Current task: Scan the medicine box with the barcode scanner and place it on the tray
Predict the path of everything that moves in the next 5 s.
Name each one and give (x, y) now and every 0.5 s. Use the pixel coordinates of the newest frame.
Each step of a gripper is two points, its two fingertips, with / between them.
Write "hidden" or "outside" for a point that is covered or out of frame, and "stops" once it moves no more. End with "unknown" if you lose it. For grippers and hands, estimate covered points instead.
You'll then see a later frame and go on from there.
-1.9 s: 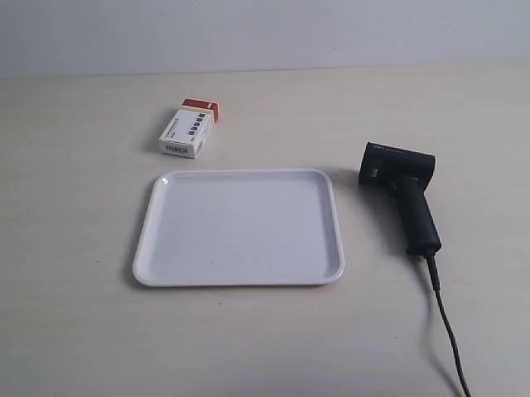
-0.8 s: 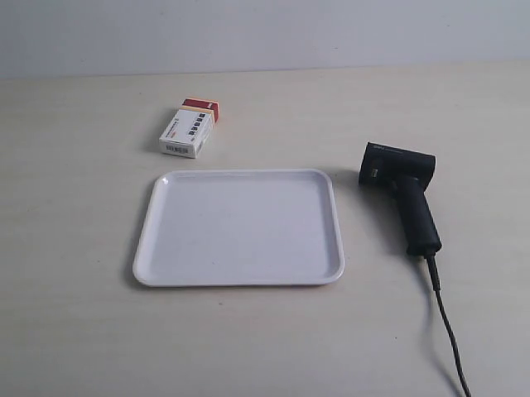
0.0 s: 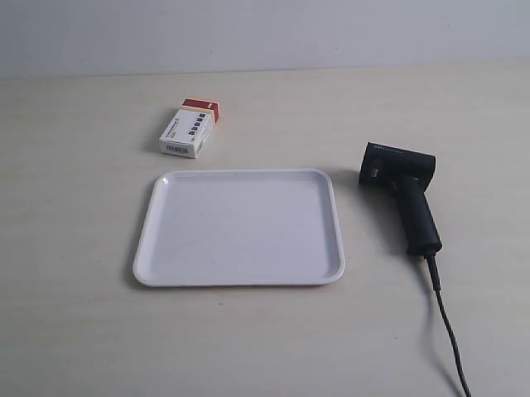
robot's left gripper: outside outside outside (34, 103)/(35, 103) (30, 75)/(31, 75) (44, 21)/(69, 17) (116, 46)/(174, 46) (160, 66)/(207, 75) (171, 97)/(215, 106) (173, 112)/(220, 120) (177, 119)/(218, 127)
robot's right gripper: outside outside outside outside outside outside outside (510, 178)/outside (490, 180)/outside stops

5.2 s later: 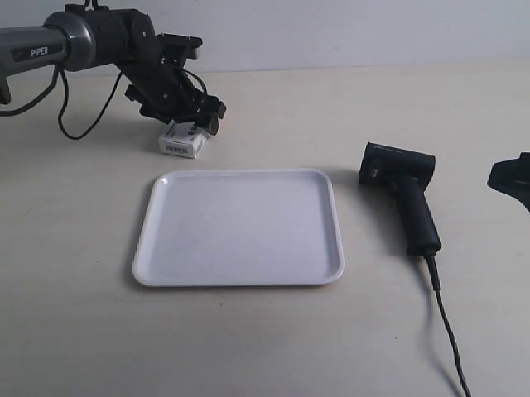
white and red medicine box: (189, 127) (187, 130) (183, 122) (179, 85) (183, 111) (180, 111) (178, 110) (177, 110) (181, 125) (183, 135) (184, 135)
black barcode scanner: (405, 192) (405, 192) (405, 192) (405, 192) (406, 189) (412, 177) (418, 165) (413, 151) (364, 175) (336, 194) (338, 194)
robot's left gripper: (179, 124)/(218, 132) (183, 122)/(214, 128) (177, 116)/(209, 122) (173, 74)/(209, 79) (175, 99)/(214, 108) (166, 99)/(206, 108) (169, 100)/(208, 108) (174, 98)/(214, 106) (182, 117)/(221, 125) (180, 123)/(220, 132) (181, 123)/(220, 132)
robot's right gripper: (490, 178)/outside (491, 177)/outside (487, 182)/outside (429, 165)/(483, 184) (389, 184)/(436, 197) (380, 190)/(424, 203) (390, 199)/(423, 207) (394, 159)/(427, 165) (323, 185)/(357, 182) (304, 212)/(338, 206) (313, 205)/(348, 199)

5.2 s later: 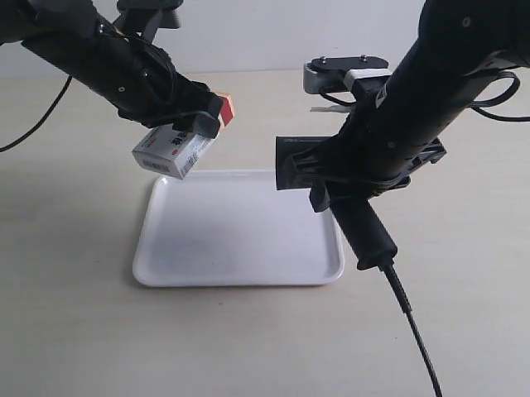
white and red medicine box: (184, 135) (182, 139) (202, 177) (219, 209) (219, 213) (222, 214) (226, 219) (231, 221) stops
black barcode scanner: (340, 194) (357, 186) (386, 189) (408, 193) (402, 198) stops
robot's left gripper: (181, 123)/(220, 132) (180, 127)/(219, 136) (216, 163)/(254, 177) (217, 194)/(253, 209) (217, 200)/(253, 214) (217, 198)/(252, 213) (226, 211)/(254, 235) (232, 206)/(264, 229) (229, 159)/(268, 188) (178, 6)/(179, 6) outside
robot's right gripper: (314, 203)/(349, 197) (329, 195)/(365, 190) (394, 201)/(428, 201) (387, 204)/(420, 204) (380, 210)/(414, 211) (367, 199)/(424, 203) (377, 141)/(438, 147) (380, 144)/(442, 150) (380, 144)/(441, 150) (403, 142)/(406, 142) (450, 49)/(450, 49)

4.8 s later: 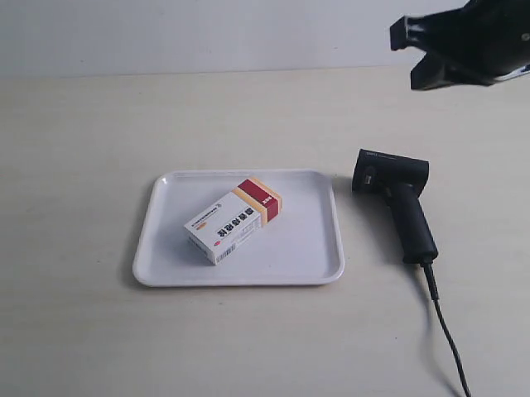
robot's right gripper: (415, 83)/(416, 83) (505, 75)/(506, 75) outside outside outside outside outside outside outside outside outside

